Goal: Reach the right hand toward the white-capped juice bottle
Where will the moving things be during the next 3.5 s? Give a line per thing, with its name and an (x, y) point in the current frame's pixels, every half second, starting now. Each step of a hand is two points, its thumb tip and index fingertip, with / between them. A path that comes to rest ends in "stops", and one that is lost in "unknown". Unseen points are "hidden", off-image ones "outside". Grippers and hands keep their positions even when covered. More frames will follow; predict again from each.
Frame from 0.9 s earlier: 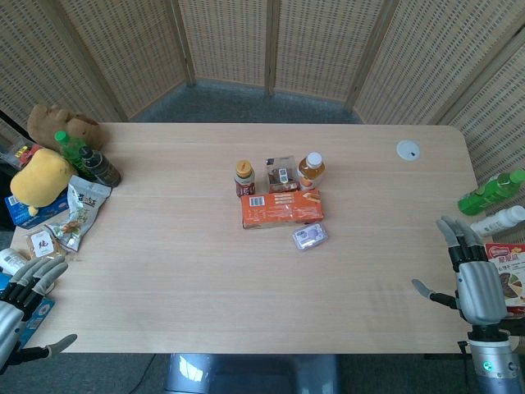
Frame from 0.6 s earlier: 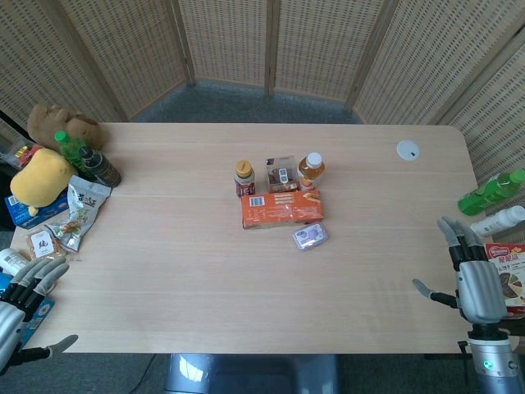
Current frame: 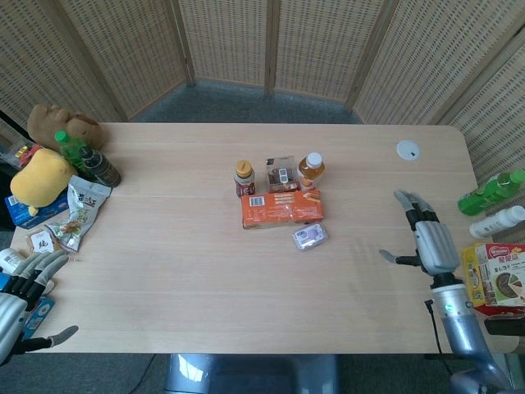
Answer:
white-capped juice bottle: (309, 175) (309, 175) (309, 175) (309, 175) (309, 175) (309, 177) (305, 180) (297, 160)
orange carton: (282, 209) (282, 209) (282, 209) (282, 209) (282, 209) (281, 212) (278, 222) (278, 222)
clear box of brown snacks: (282, 176) (282, 176) (282, 176) (282, 176) (282, 176) (281, 177) (275, 179) (272, 177)
small purple-labeled plastic case: (310, 236) (310, 236) (310, 236) (310, 236) (310, 236) (310, 241) (308, 259) (308, 259)
left robot hand: (78, 327)/(68, 257) (79, 320)/(69, 250) (86, 324)/(79, 256) stops
right robot hand: (380, 250)/(395, 192) (345, 219)/(355, 167) (324, 201)/(343, 154) (305, 183)/(329, 141) (295, 175)/(321, 137) (299, 169)/(313, 153) (301, 157)/(315, 148) (292, 136)/(307, 126)

